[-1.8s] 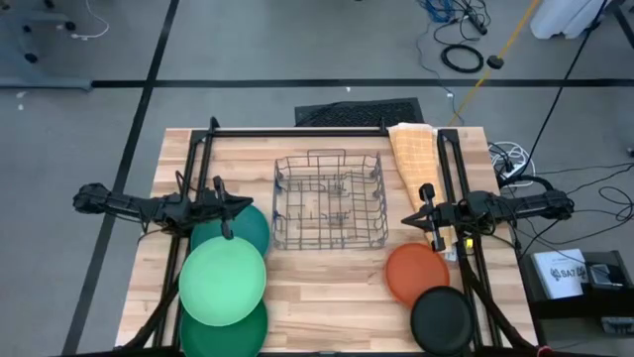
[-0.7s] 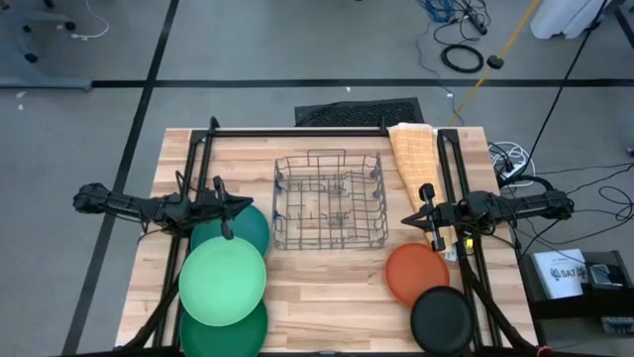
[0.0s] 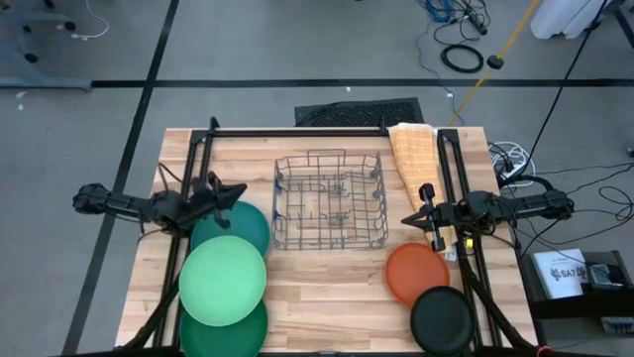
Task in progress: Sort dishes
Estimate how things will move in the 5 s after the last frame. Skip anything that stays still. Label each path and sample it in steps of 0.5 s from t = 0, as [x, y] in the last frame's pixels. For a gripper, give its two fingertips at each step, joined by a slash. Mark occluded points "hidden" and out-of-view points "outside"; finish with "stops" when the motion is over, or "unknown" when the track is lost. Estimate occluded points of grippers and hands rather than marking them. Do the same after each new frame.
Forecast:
light green plate: [222, 281] [222, 281] [222, 281] [222, 281] [222, 283] [224, 286] [230, 282] [237, 270] [246, 252] [280, 214] [305, 190]
robot's left gripper: [247, 186]/[247, 187] [247, 202]/[247, 204] [247, 217]/[245, 229] [247, 235]/[245, 247] [245, 240]/[243, 251] [245, 242]/[242, 253] [243, 249]/[243, 250] [248, 239]/[248, 240] [247, 210]/[247, 211] [269, 171]/[269, 172] [302, 149]/[302, 149]
robot's right gripper: [401, 222]/[401, 222] [401, 222]/[401, 222] [401, 222]/[401, 222] [407, 213]/[407, 213] [408, 212]/[408, 212] [408, 209]/[408, 209] [408, 208]/[408, 208] [408, 208]/[408, 208] [408, 208]/[408, 208] [419, 199]/[419, 199] [419, 199]/[419, 199]

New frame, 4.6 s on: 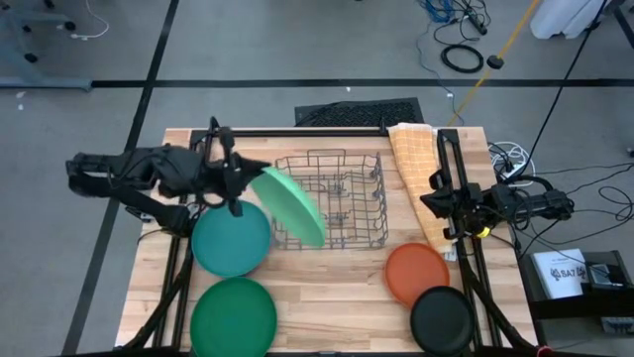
light green plate: [287, 206] [309, 186] [312, 182] [310, 181] [304, 179] [295, 176] [297, 179] [300, 184] stops
robot's left gripper: [274, 164]/[274, 165] [305, 145]/[305, 145] [312, 139]/[311, 140] [307, 139]/[306, 139] [302, 138]/[302, 139] [291, 134]/[291, 134] [298, 139]/[297, 139] [302, 145]/[302, 145] [305, 148]/[305, 148] [304, 141]/[303, 141] [297, 146]/[297, 146]
robot's right gripper: [420, 198]/[420, 198] [419, 199]/[419, 199] [418, 198]/[418, 198] [408, 201]/[408, 201] [402, 201]/[402, 201] [396, 199]/[396, 199] stops

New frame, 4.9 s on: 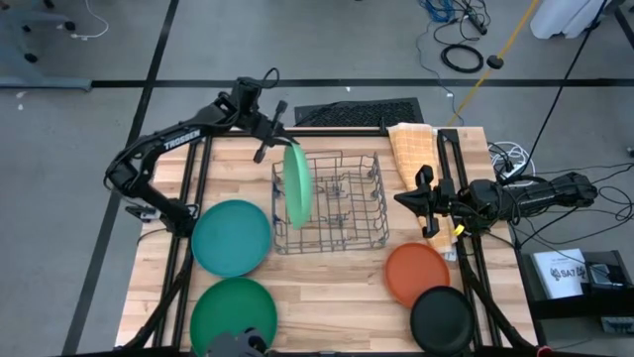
light green plate: [297, 184] [295, 185] [296, 187] [296, 195] [293, 199] [295, 190] [303, 190] stops
robot's left gripper: [298, 146]/[298, 147] [294, 147]/[294, 148] [295, 162]/[295, 162] [301, 173]/[301, 174] [286, 168]/[286, 169] [291, 153]/[291, 153] [298, 152]/[298, 153] [302, 156]/[301, 156] stops
robot's right gripper: [394, 197]/[394, 197] [394, 197]/[394, 197] [394, 197]/[394, 197] [394, 197]/[394, 197] [394, 197]/[394, 197] [395, 194]/[395, 194] [395, 194]/[395, 194] [395, 194]/[395, 194] [395, 194]/[395, 194] [395, 193]/[395, 193] [360, 182]/[360, 182]

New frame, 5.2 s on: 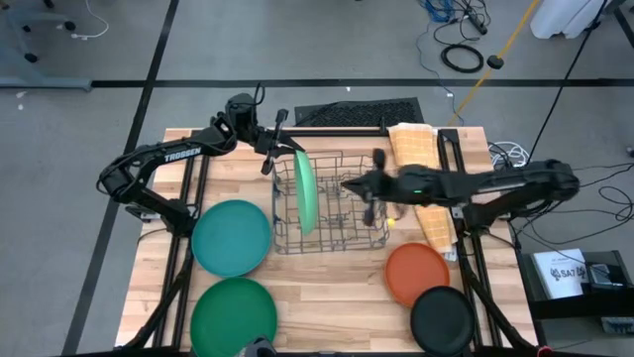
robot's left gripper: [304, 152]/[304, 153] [306, 152]/[306, 152] [307, 150]/[307, 151] [307, 153]/[306, 154] [306, 155]/[306, 156] [306, 156]/[306, 157] [307, 155]/[307, 156] [309, 149]/[305, 162] [300, 150]/[296, 164] [279, 134]/[280, 149] [268, 178]/[269, 192]
robot's right gripper: [338, 184]/[338, 184] [317, 187]/[317, 187] [317, 187]/[317, 187] [317, 185]/[317, 185] [314, 165]/[314, 165] [308, 173]/[308, 173] [305, 179]/[305, 179] [305, 179]/[305, 179] [304, 179]/[304, 178] [311, 169]/[311, 169] [325, 168]/[325, 168]

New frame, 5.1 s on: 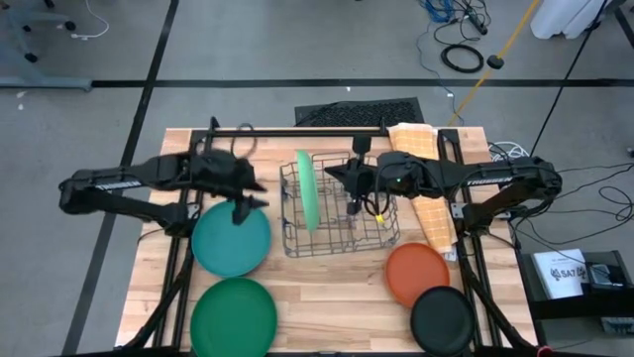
teal plate: [231, 238] [231, 238] [231, 237] [231, 235] [232, 230] [232, 220] [242, 201] [251, 176] [261, 178] [276, 189] [280, 192]
robot's left gripper: [267, 192]/[269, 205] [253, 240]/[258, 250] [255, 252]/[262, 262] [250, 253]/[257, 263] [250, 251]/[255, 259] [240, 249]/[241, 250] [246, 231]/[246, 231] [247, 183]/[248, 184] [268, 199]/[268, 199] [279, 210]/[279, 211] [285, 215]/[286, 216]
robot's right gripper: [325, 170]/[325, 169] [324, 183]/[324, 182] [326, 190]/[326, 189] stops

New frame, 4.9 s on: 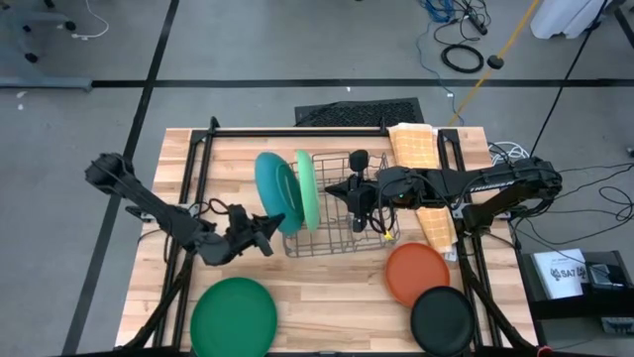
light green plate: [308, 190] [308, 187] [308, 186] [308, 186] [314, 182] [316, 179] [316, 177] [318, 178] stops
teal plate: [279, 192] [280, 192] [281, 189] [285, 190] [293, 193] [295, 191] [294, 189] [296, 186] stops
wire dish rack: [338, 204] [337, 202] [337, 201] [337, 201] [343, 198] [344, 196] [343, 195] [346, 195] stops
robot's left gripper: [284, 215]/[285, 215] [288, 215]/[288, 215] [288, 214]/[289, 215] [294, 218]/[294, 218] [301, 222]/[302, 222] [303, 226]/[303, 226] [300, 218]/[300, 219] [301, 217]/[302, 218] [302, 215]/[302, 215] [303, 207]/[304, 208] [303, 210]/[303, 210]

